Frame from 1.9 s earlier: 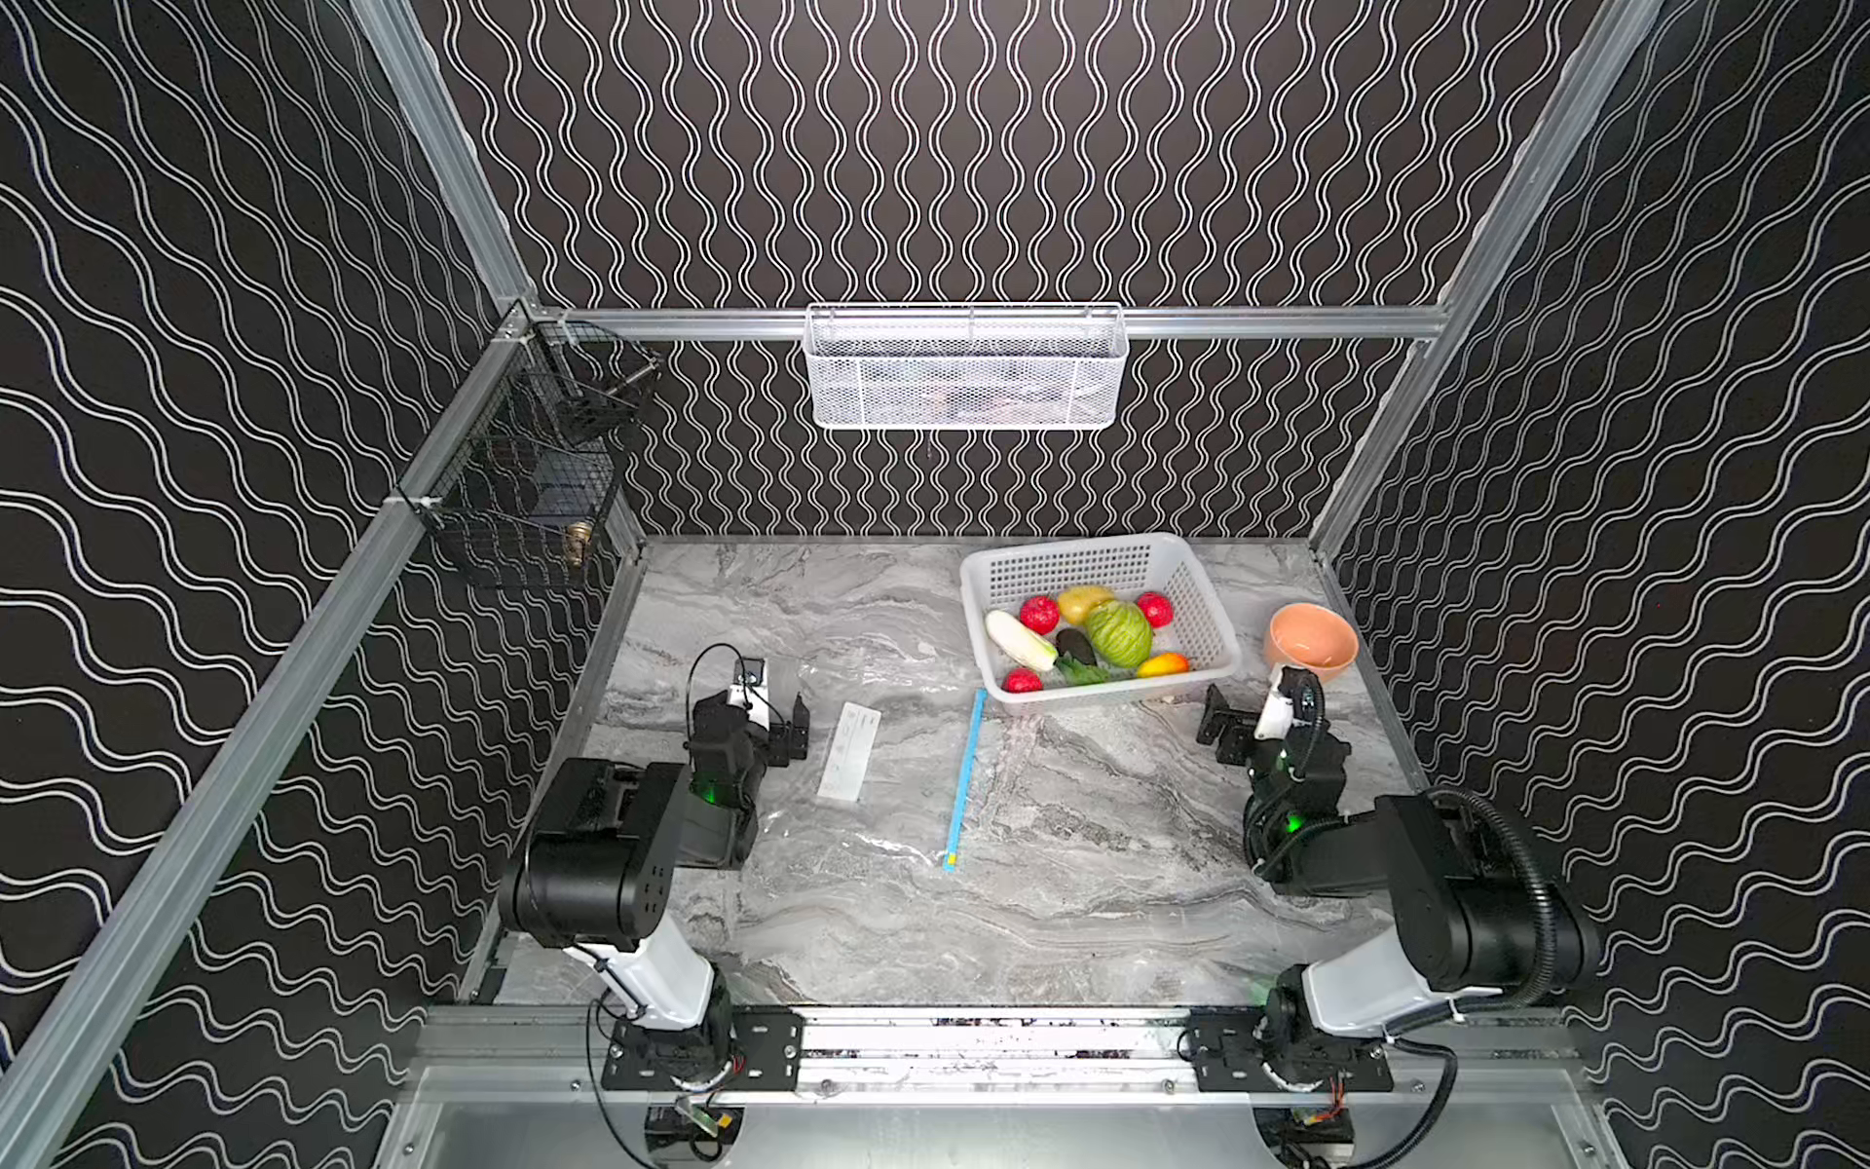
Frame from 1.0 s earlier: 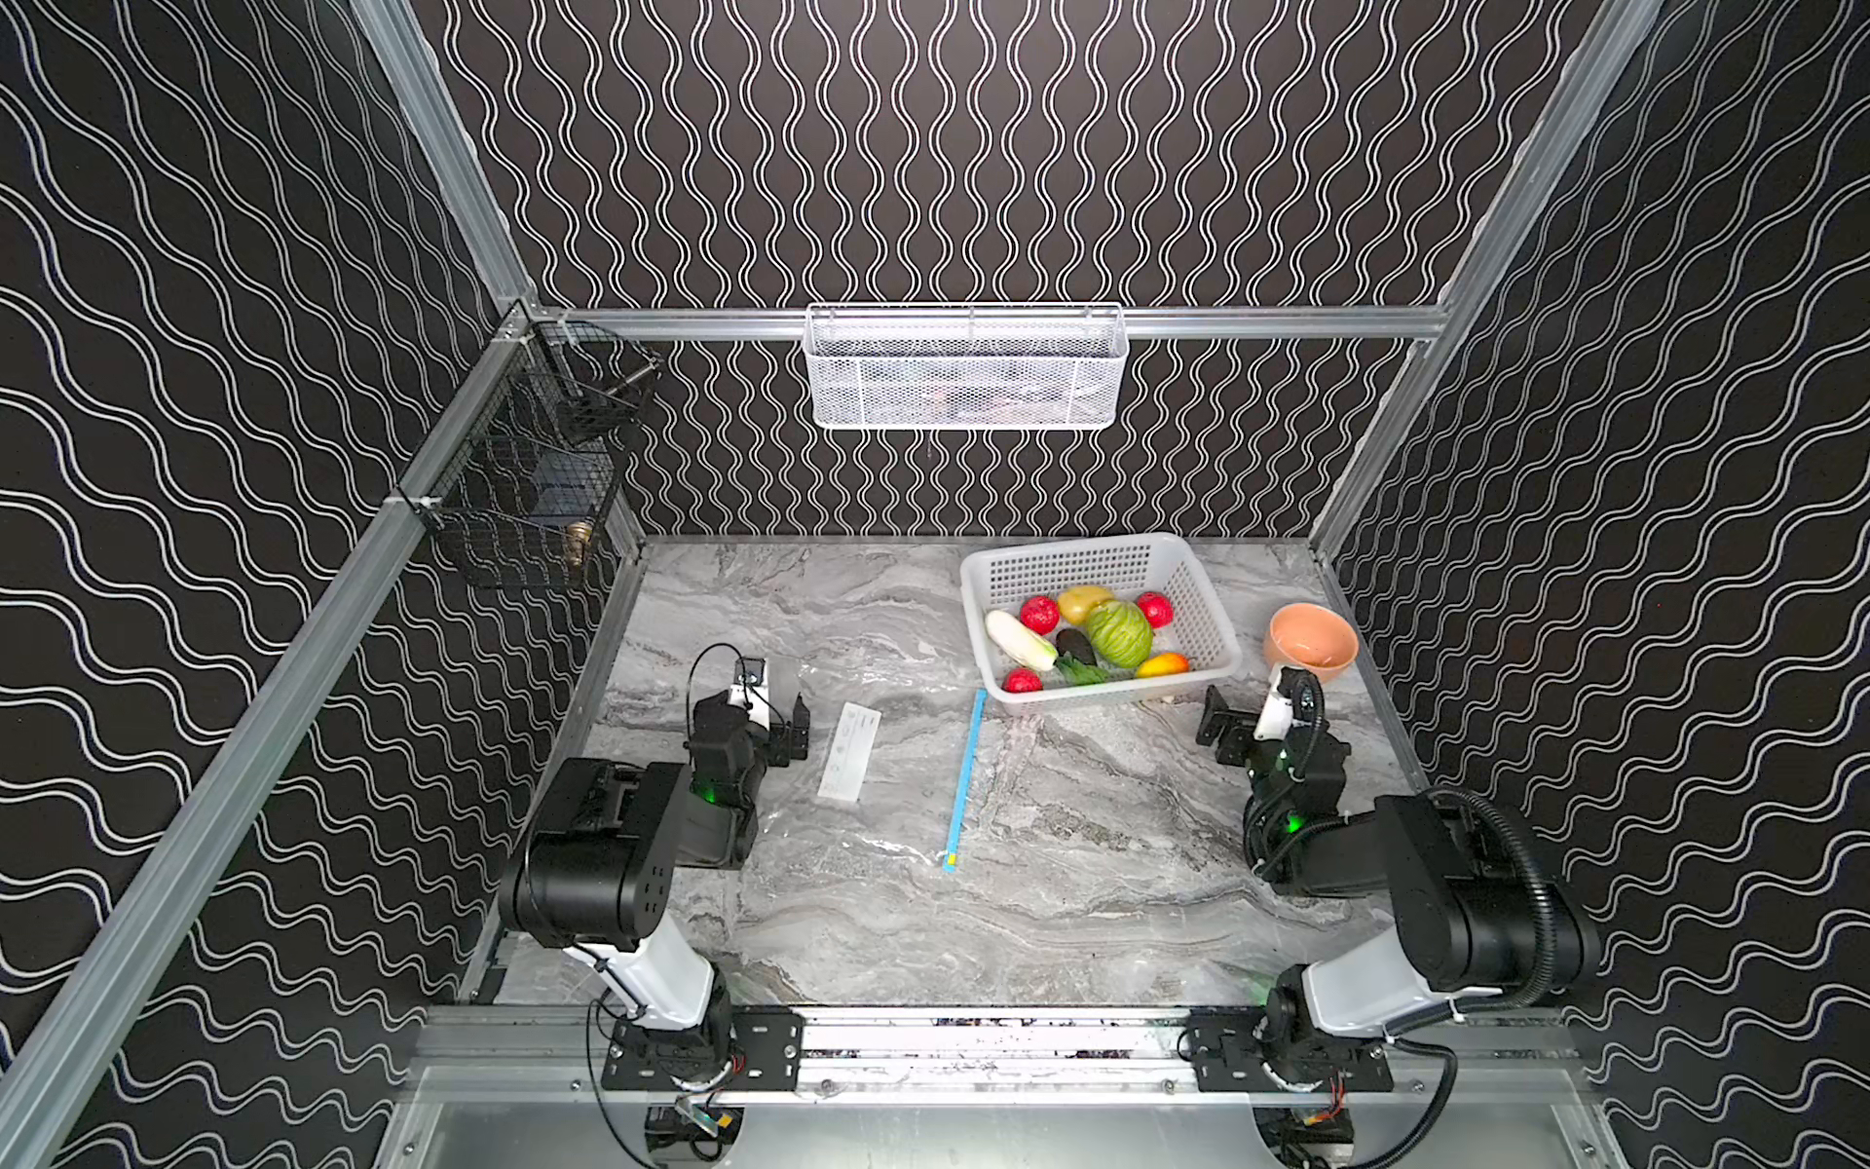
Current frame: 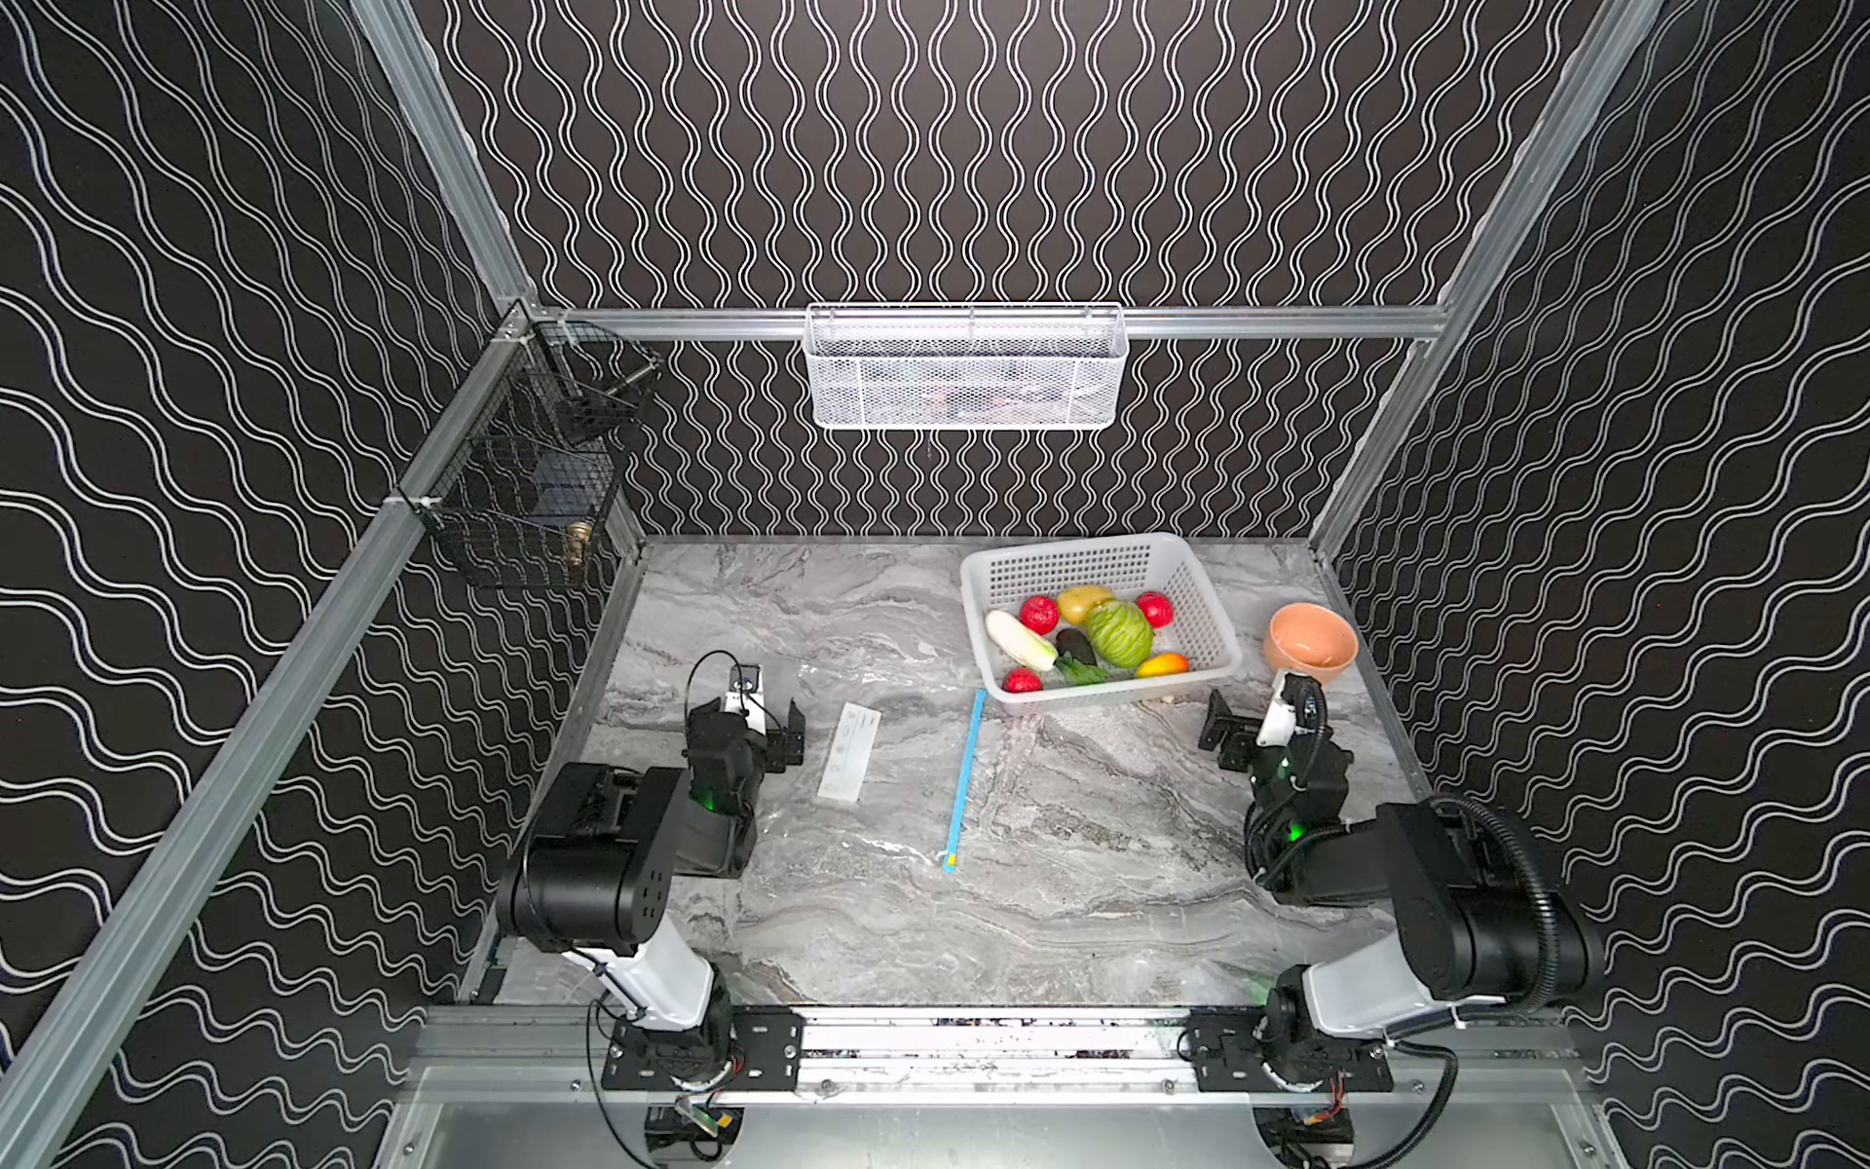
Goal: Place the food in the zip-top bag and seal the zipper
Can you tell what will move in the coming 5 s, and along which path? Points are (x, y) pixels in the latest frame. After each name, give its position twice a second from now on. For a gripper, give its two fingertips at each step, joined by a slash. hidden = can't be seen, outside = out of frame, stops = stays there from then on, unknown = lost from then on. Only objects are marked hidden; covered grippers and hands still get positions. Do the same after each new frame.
green cabbage: (1119, 631) (1119, 631) (1119, 631) (1119, 631) (1119, 631) (1119, 631) (1119, 631) (1118, 634) (1110, 678) stops
red tomato: (1040, 614) (1040, 614) (1040, 614) (1040, 614) (1040, 614) (1040, 614) (1040, 614) (1041, 616) (1046, 643) stops
yellow potato: (1087, 605) (1087, 605) (1087, 605) (1087, 605) (1087, 605) (1087, 605) (1087, 605) (1087, 607) (1093, 637) stops
red apple: (1154, 608) (1154, 608) (1154, 608) (1154, 608) (1154, 608) (1154, 608) (1154, 608) (1155, 613) (1163, 681) stops
orange mango: (1163, 666) (1163, 666) (1163, 666) (1163, 666) (1163, 666) (1163, 666) (1163, 666) (1162, 670) (1152, 719) stops
dark avocado: (1072, 649) (1072, 649) (1072, 649) (1072, 649) (1072, 649) (1072, 649) (1072, 649) (1071, 651) (1057, 687) stops
robot's left gripper: (723, 702)/(792, 707) (709, 674)/(781, 674) (754, 635)/(824, 637) (823, 678)/(893, 692) (898, 722)/(966, 748) (916, 743)/(977, 772) (933, 739)/(982, 764) (941, 737)/(979, 757) (923, 740)/(971, 767) (902, 755)/(961, 789) (911, 764)/(969, 792)
robot's right gripper: (1215, 695)/(1287, 706) (1236, 677)/(1310, 694) (1248, 649)/(1319, 677) (1229, 622)/(1301, 655) (1223, 641)/(1295, 674) (1220, 641)/(1291, 673) (1213, 640)/(1284, 670) stops

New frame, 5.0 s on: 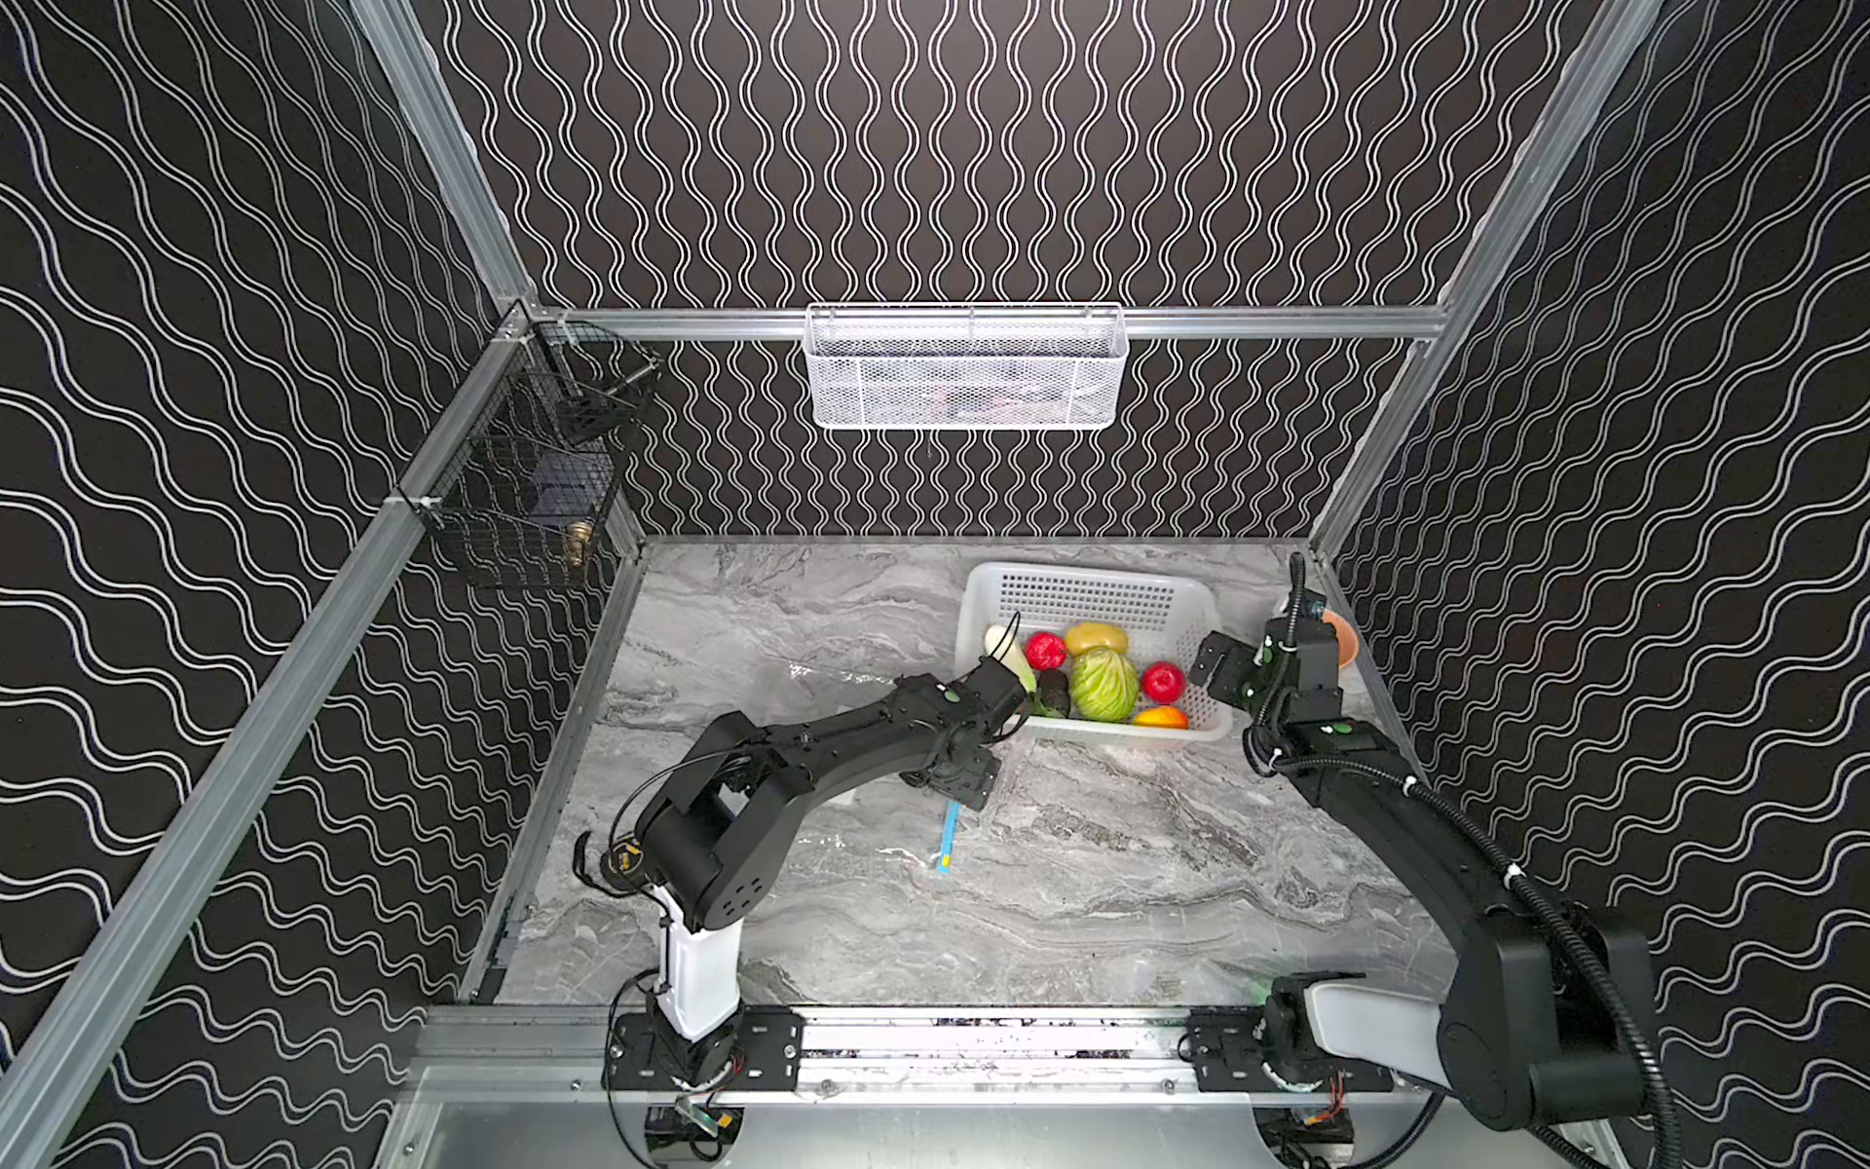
clear zip-top bag with blue zipper: (868, 766) (859, 757) (862, 742) (841, 701) (821, 660) (828, 646) stops
robot's left gripper: (910, 764)/(968, 792) (926, 782)/(948, 793) (939, 774)/(940, 774) (910, 731)/(910, 731) (860, 680)/(861, 680) (871, 624)/(871, 625) (891, 626)/(892, 626) stops
robot's right gripper: (1204, 644)/(1274, 673) (1204, 646)/(1273, 675) (1206, 644)/(1275, 672) (1203, 630)/(1270, 660) (1174, 624)/(1237, 653) (1129, 602)/(1193, 627) (1115, 639)/(1181, 664) (1076, 657)/(1142, 676) (1071, 677)/(1126, 683) (1075, 687)/(1102, 688) (1084, 681)/(1086, 681)

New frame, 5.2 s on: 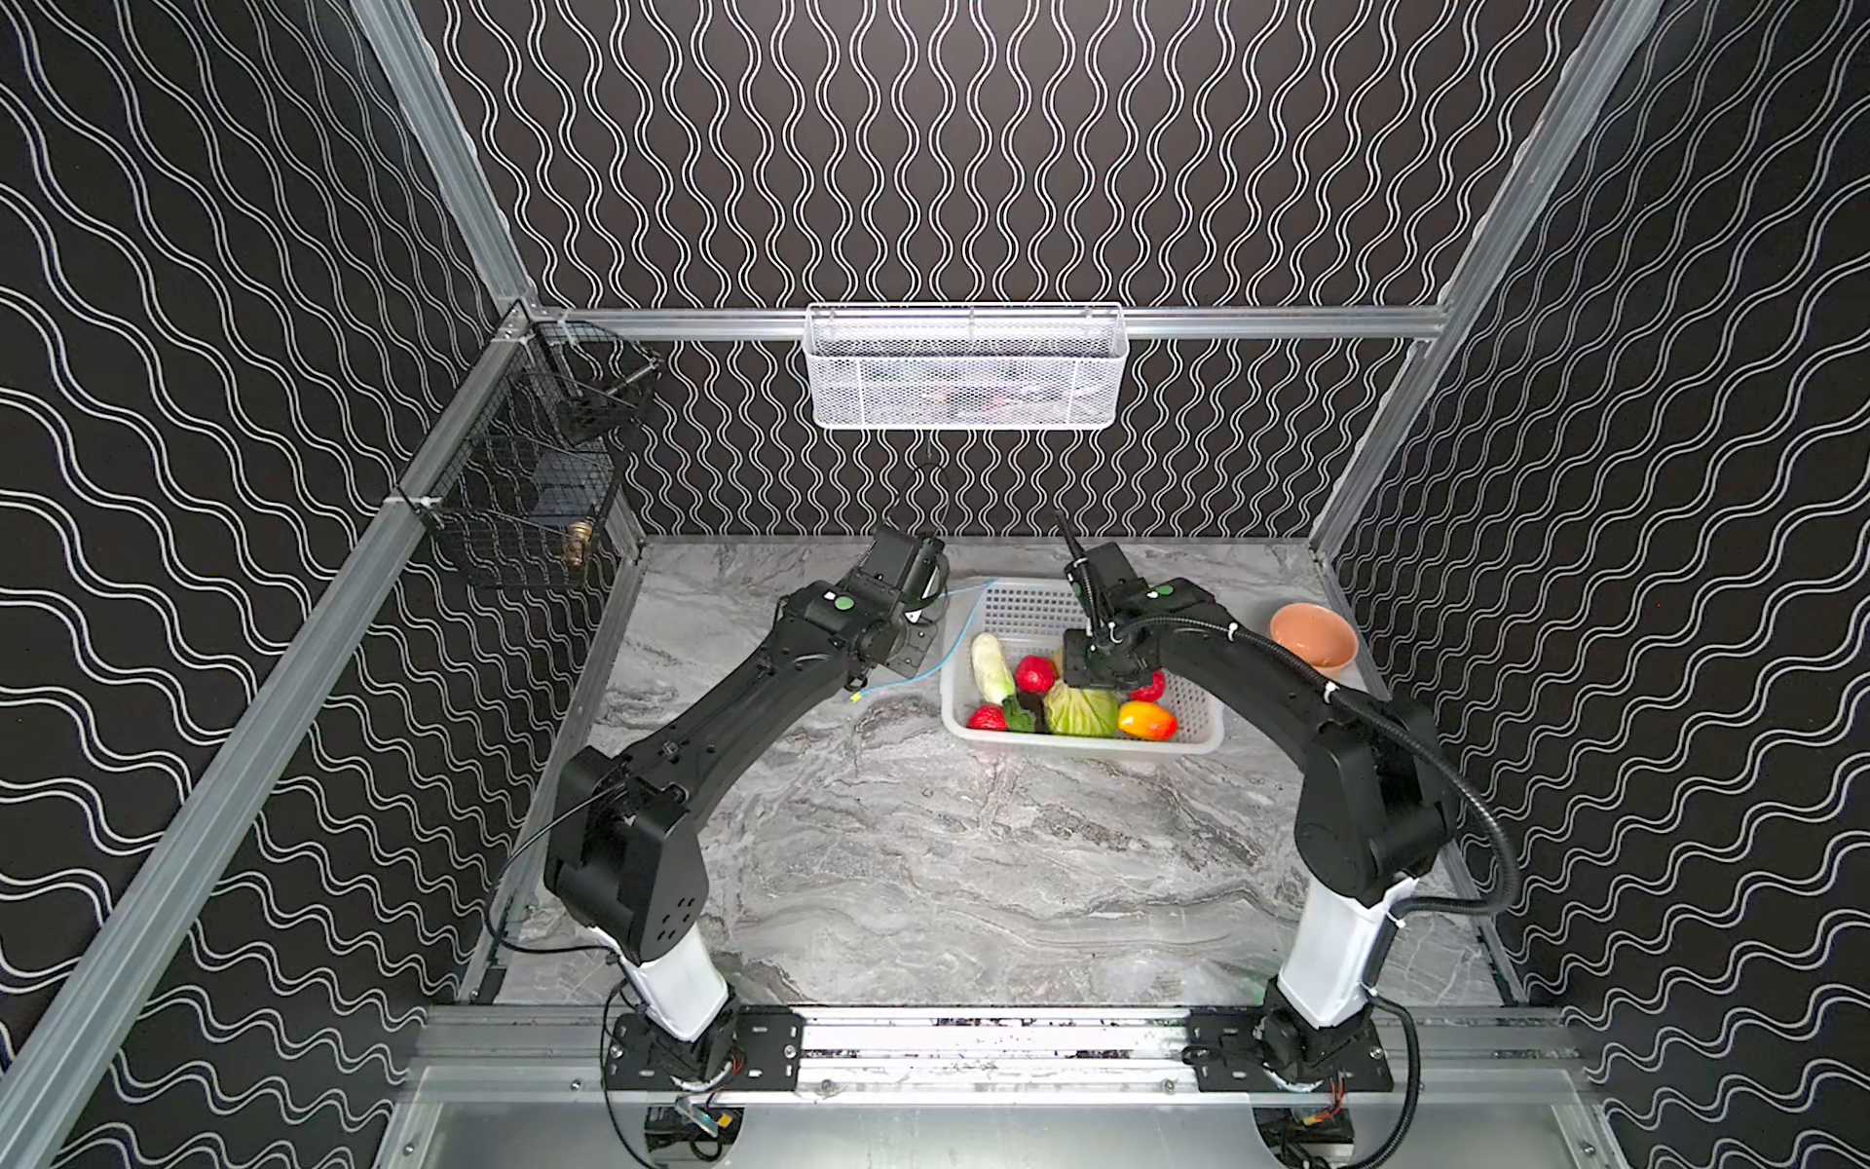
clear zip-top bag with blue zipper: (833, 637) (833, 637) (833, 637) (831, 639) (833, 637) (841, 629) (848, 622) (850, 619) stops
green cabbage: (1081, 707) (1081, 707) (1078, 707) (1085, 699) (1084, 679) (1074, 648) (1061, 621) (1041, 604) (1021, 592) (993, 587) (970, 584)
robot's left gripper: (893, 630)/(894, 630) (891, 634)/(891, 634) (889, 632)/(889, 632) (884, 633)/(885, 633) (885, 628)/(886, 628) (893, 619)/(893, 619) (898, 611)/(898, 612) (904, 604)/(904, 604) (907, 599)/(907, 599) (909, 595)/(909, 595) (906, 580)/(906, 580)
robot's right gripper: (1074, 675)/(1101, 677) (1059, 688)/(1093, 687) (1070, 688)/(1074, 688) (1082, 678)/(1086, 677) (1090, 646)/(1093, 646) (1089, 622)/(1093, 622) (1080, 598)/(1083, 599) (1066, 583)/(1069, 583) (1055, 568)/(1057, 568) (1026, 569)/(1028, 569) (999, 566)/(1001, 566)

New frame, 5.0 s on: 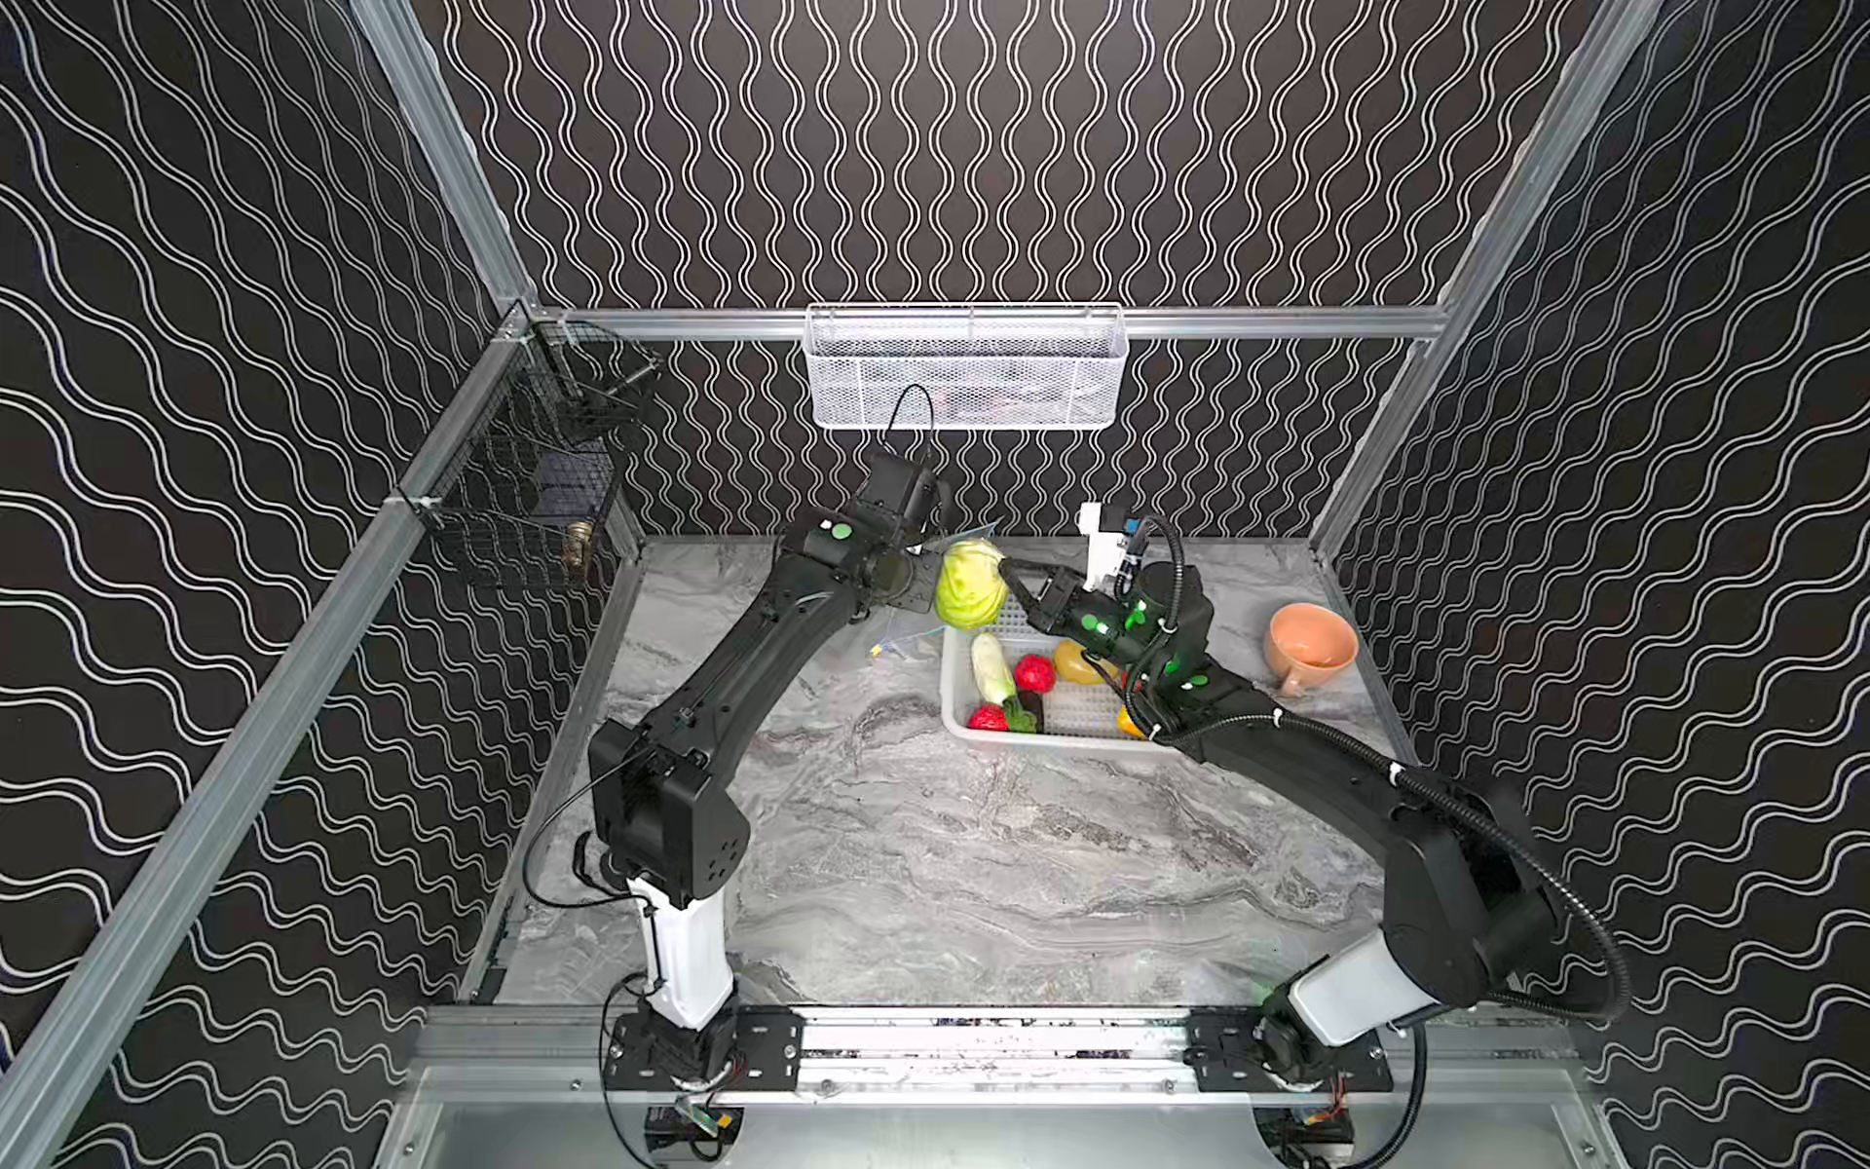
green cabbage: (970, 584) (957, 577) (939, 575) (911, 572) (880, 578) (827, 628) (801, 640) stops
robot's left gripper: (906, 580)/(906, 580) (904, 572)/(905, 572) (903, 563)/(903, 563) (893, 551)/(894, 551) (886, 536)/(887, 536) (876, 550)/(877, 550) (875, 554)/(876, 555) (874, 568)/(874, 568) stops
robot's right gripper: (999, 566)/(1001, 566) (978, 562)/(980, 562) (967, 550)/(968, 551) (943, 568)/(945, 568) (903, 540)/(905, 541) (867, 561)/(897, 564) (895, 577)/(927, 580) (929, 581)/(967, 582) (964, 587)/(1024, 591) (1002, 585)/(1068, 594) (1009, 606)/(1076, 613)

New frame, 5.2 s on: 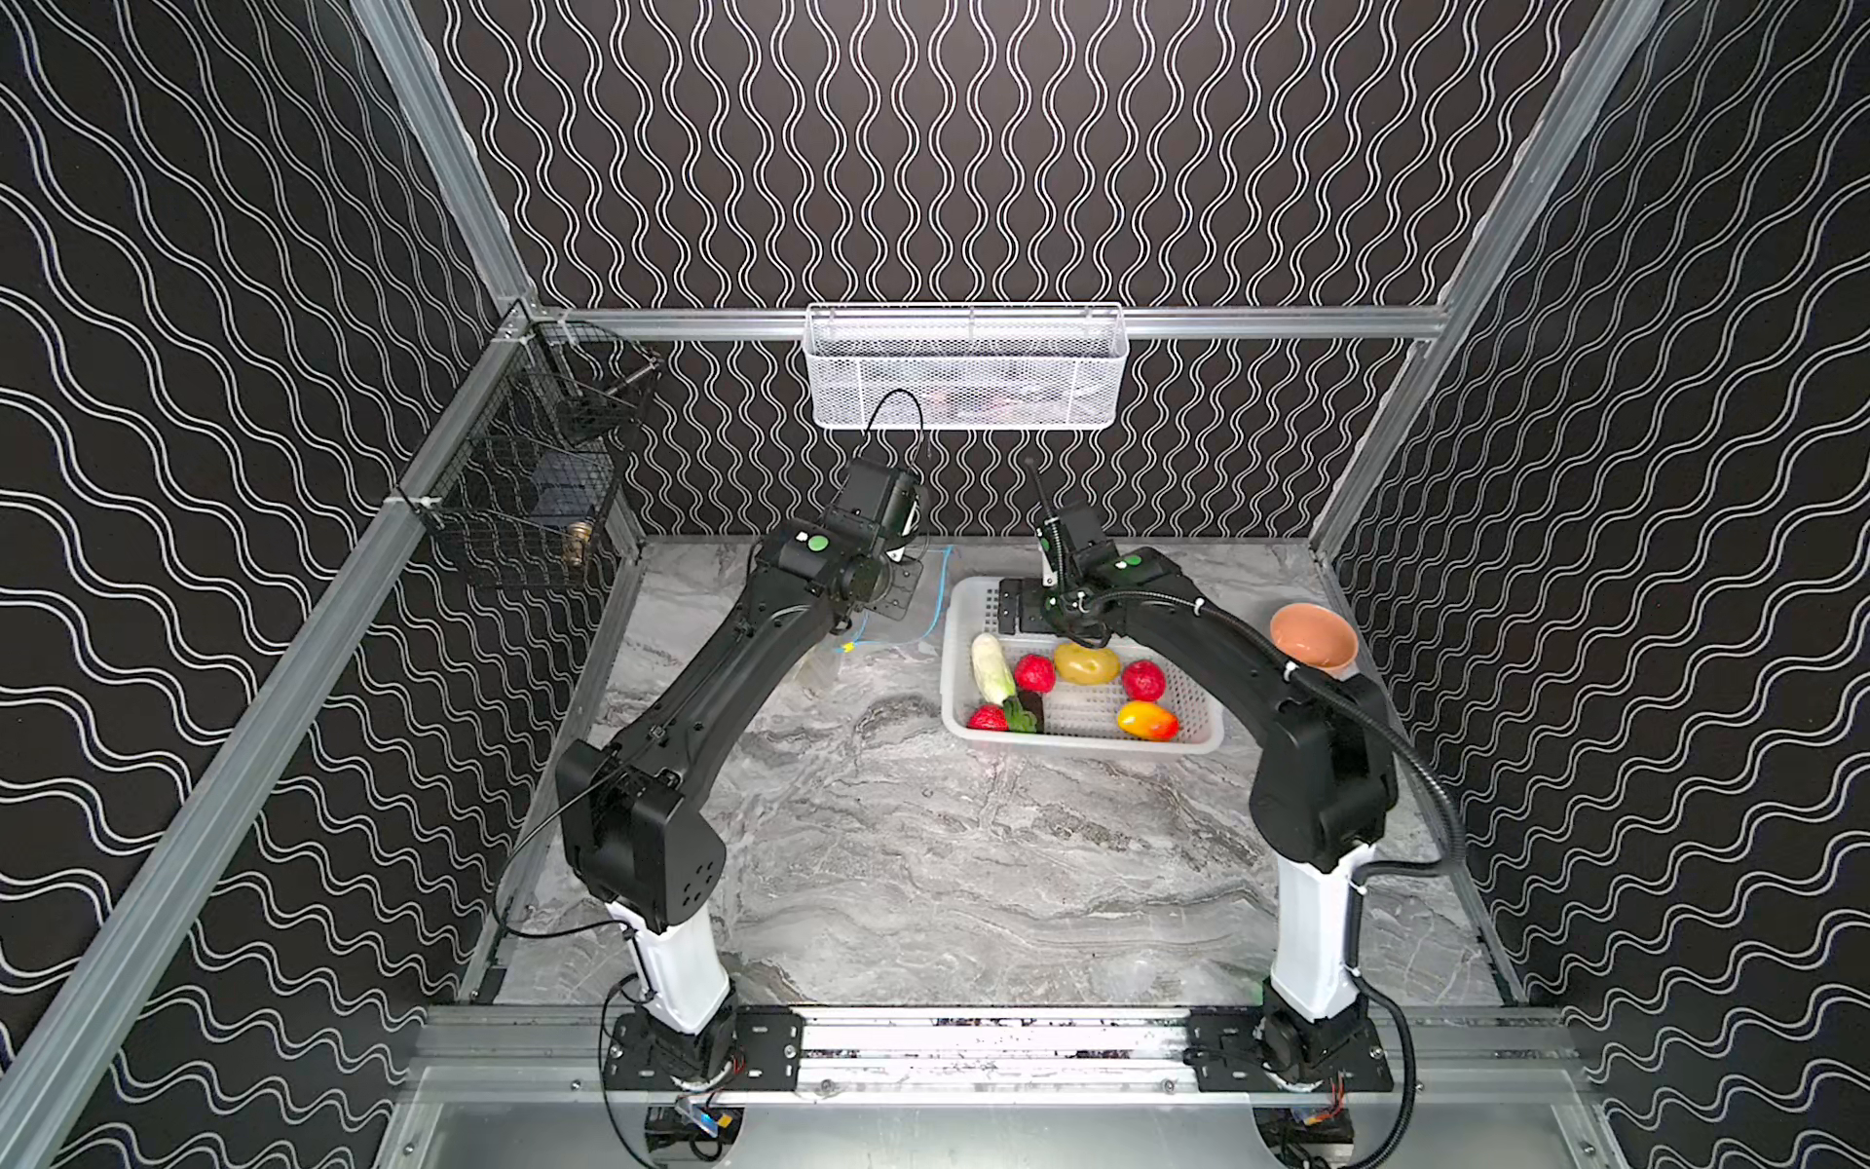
red tomato: (1034, 675) (1034, 675) (1034, 675) (1041, 671) (1048, 667) (1055, 663) (1063, 646) (1054, 626) (1031, 609) (1022, 593) (1008, 584)
robot's right gripper: (1000, 615)/(1066, 619) (997, 632)/(1056, 634) (1007, 649)/(1058, 649) (1021, 671)/(1062, 671) (1028, 671)/(1063, 671) (1038, 660)/(1072, 662) (1046, 641)/(1080, 646) (1039, 622)/(1072, 629) (1019, 601)/(1049, 608) (1010, 586)/(1035, 593) (1000, 579)/(1020, 585)

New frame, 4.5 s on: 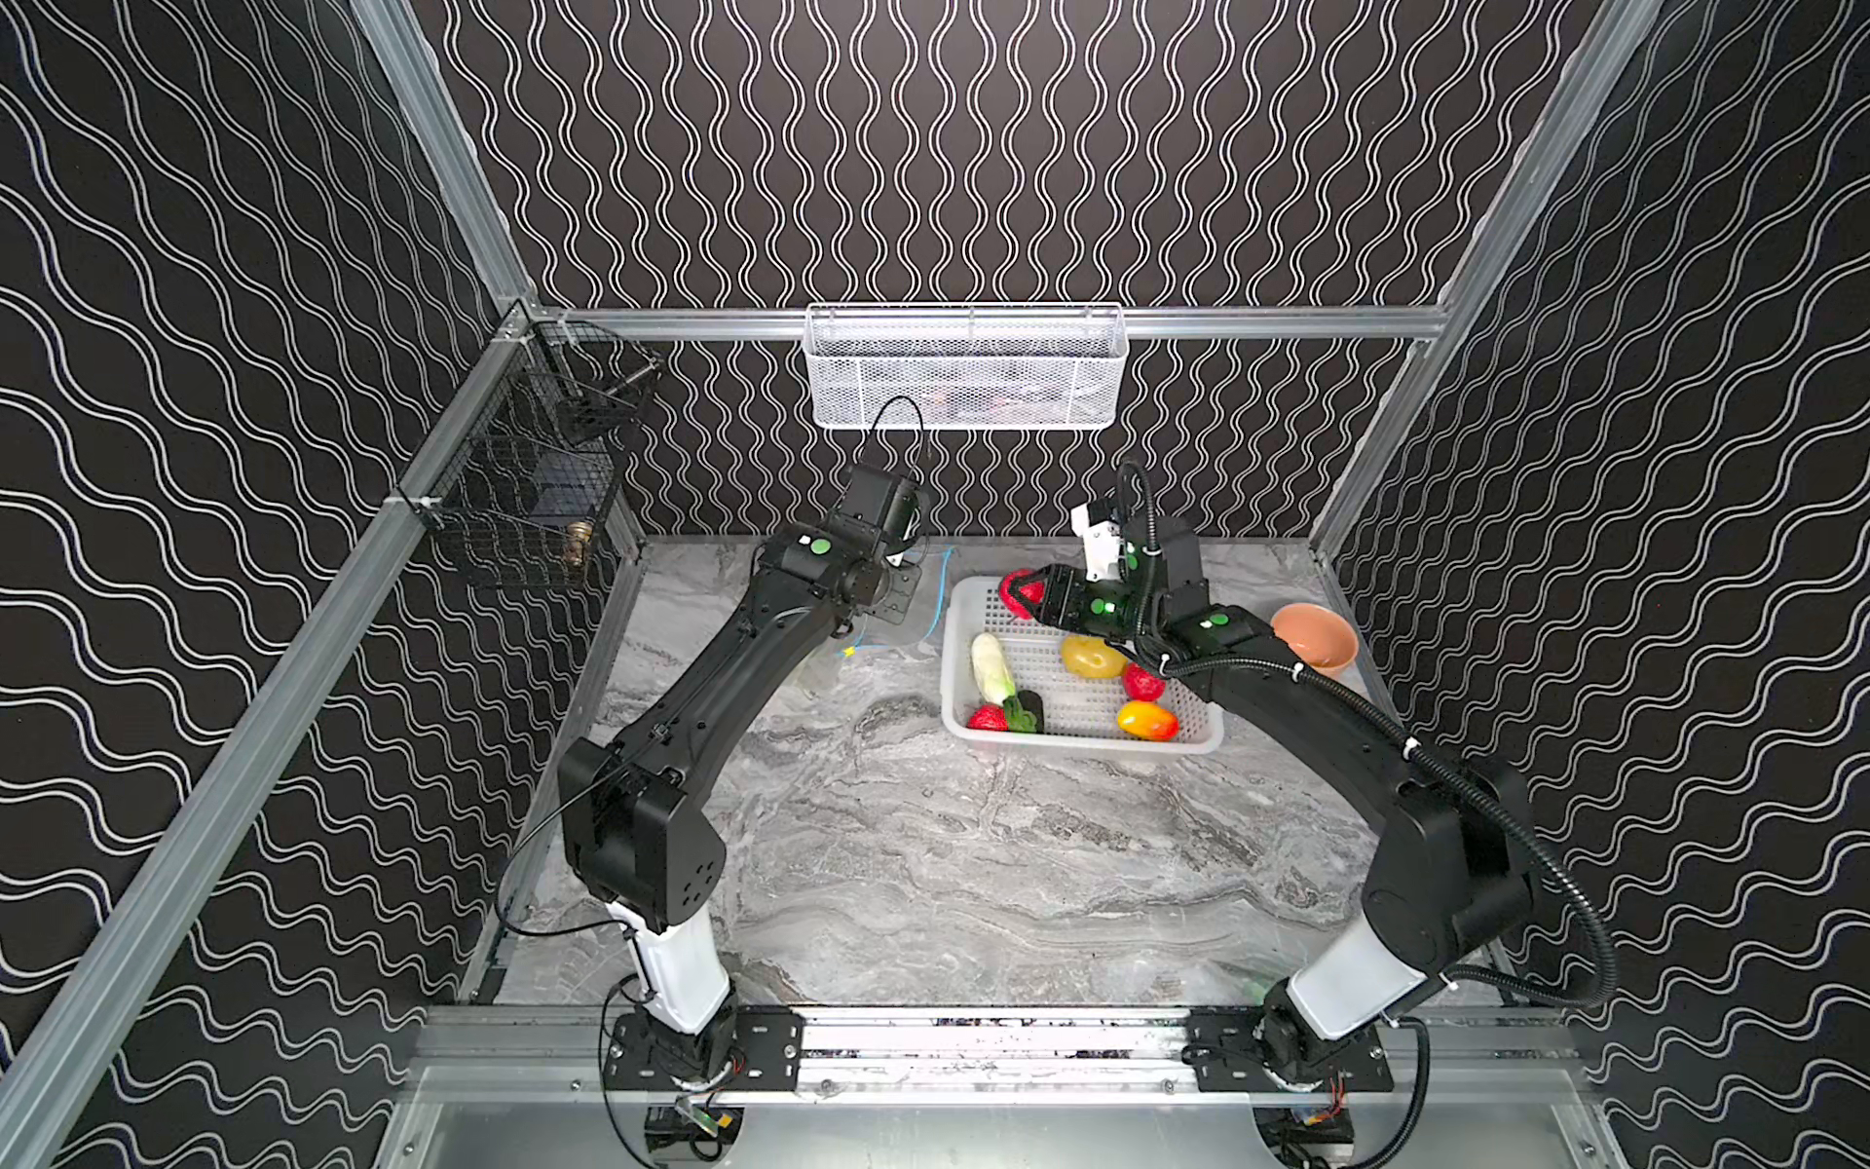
red tomato: (1023, 593) (1009, 585) (973, 577) (940, 586) (930, 593) (925, 600) (918, 615) (885, 626) (855, 622) (838, 620) (834, 622)
robot's right gripper: (1011, 587)/(1036, 594) (1002, 580)/(1022, 586) (972, 570)/(987, 575) (928, 579)/(943, 584) (913, 575)/(933, 584) (889, 583)/(912, 592) (883, 585)/(924, 599) (894, 572)/(945, 582) (897, 582)/(950, 590) (932, 585)/(991, 591) (988, 586)/(1057, 597)

